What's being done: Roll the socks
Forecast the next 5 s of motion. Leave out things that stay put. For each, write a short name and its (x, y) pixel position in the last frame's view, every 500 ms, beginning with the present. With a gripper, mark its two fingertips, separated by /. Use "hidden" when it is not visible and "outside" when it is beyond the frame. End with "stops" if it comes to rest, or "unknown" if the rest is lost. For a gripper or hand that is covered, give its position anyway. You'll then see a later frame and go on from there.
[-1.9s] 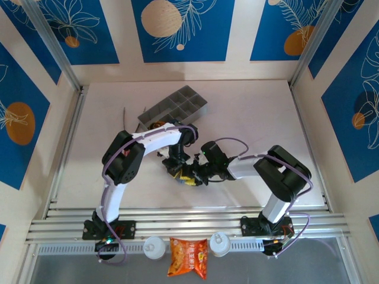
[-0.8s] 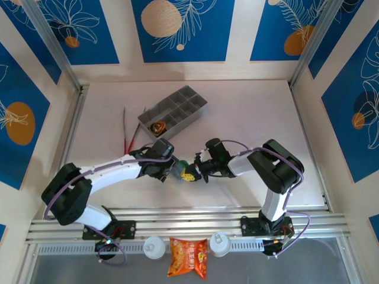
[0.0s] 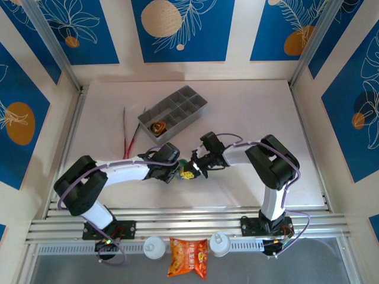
blue and green socks: (181, 169) (179, 176) (179, 176) (177, 176) (175, 175) (174, 174) (175, 175) (175, 180) stops
robot's left gripper: (176, 173)/(177, 172) (172, 180)/(173, 177) (173, 179)/(175, 177) (172, 179)/(174, 177) (166, 180)/(175, 173) (163, 173)/(173, 163) (172, 178)/(178, 171) (173, 178)/(174, 176) (171, 183)/(173, 181) (170, 183)/(173, 181) (165, 185)/(175, 177)
robot's right gripper: (183, 175)/(183, 175) (181, 180)/(186, 183) (183, 178)/(188, 182) (178, 177)/(183, 181) (181, 179)/(181, 179) (183, 179)/(183, 179) (183, 178)/(183, 178) (181, 178)/(183, 180) (184, 181)/(190, 185) (178, 181)/(183, 186) (182, 183)/(182, 183)

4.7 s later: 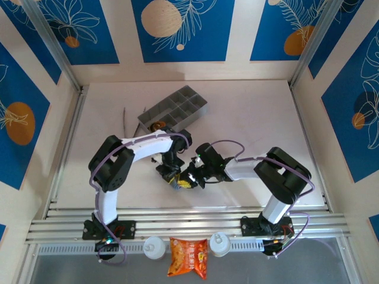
blue and green socks: (176, 182) (176, 181) (176, 180) (176, 179) (175, 176) (176, 147) (176, 118) (176, 110) (176, 109) (176, 109) (177, 113)
robot's left gripper: (170, 183)/(173, 181) (159, 184)/(174, 170) (165, 186)/(181, 173) (169, 184)/(179, 177) (168, 183)/(170, 181) (176, 147)/(178, 144) (178, 117)/(178, 114) (179, 112)/(178, 109) (179, 112)/(179, 108) (179, 110)/(178, 107) (180, 113)/(180, 109)
robot's right gripper: (179, 182)/(180, 183) (182, 182)/(182, 182) (181, 181)/(181, 181) (182, 182)/(182, 182) (187, 177)/(192, 181) (194, 143)/(201, 153) (194, 109)/(194, 129) (182, 99)/(181, 117) (179, 102)/(179, 116) (180, 109)/(180, 109) (180, 107)/(182, 117)

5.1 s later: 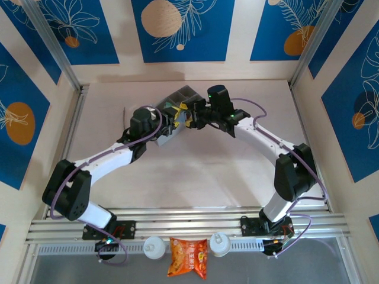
blue and green socks: (177, 114) (174, 115) (170, 116) (168, 120) (168, 123) stops
robot's left gripper: (181, 115)/(180, 112) (172, 114)/(174, 111) (167, 112)/(171, 111) (167, 119)/(171, 118) (164, 121)/(172, 120) (159, 122)/(177, 119) (142, 117)/(162, 107) (84, 157)/(108, 146) (94, 162)/(116, 157) (98, 145)/(118, 140) (105, 135)/(126, 134)
robot's right gripper: (181, 108)/(183, 119) (204, 110)/(211, 117) (213, 112)/(222, 115) (220, 114)/(229, 116) (221, 115)/(231, 118) (221, 115)/(230, 118) (220, 119)/(239, 123) (246, 141)/(269, 143) (245, 159)/(266, 159) (241, 137)/(259, 137) (239, 130)/(258, 129)

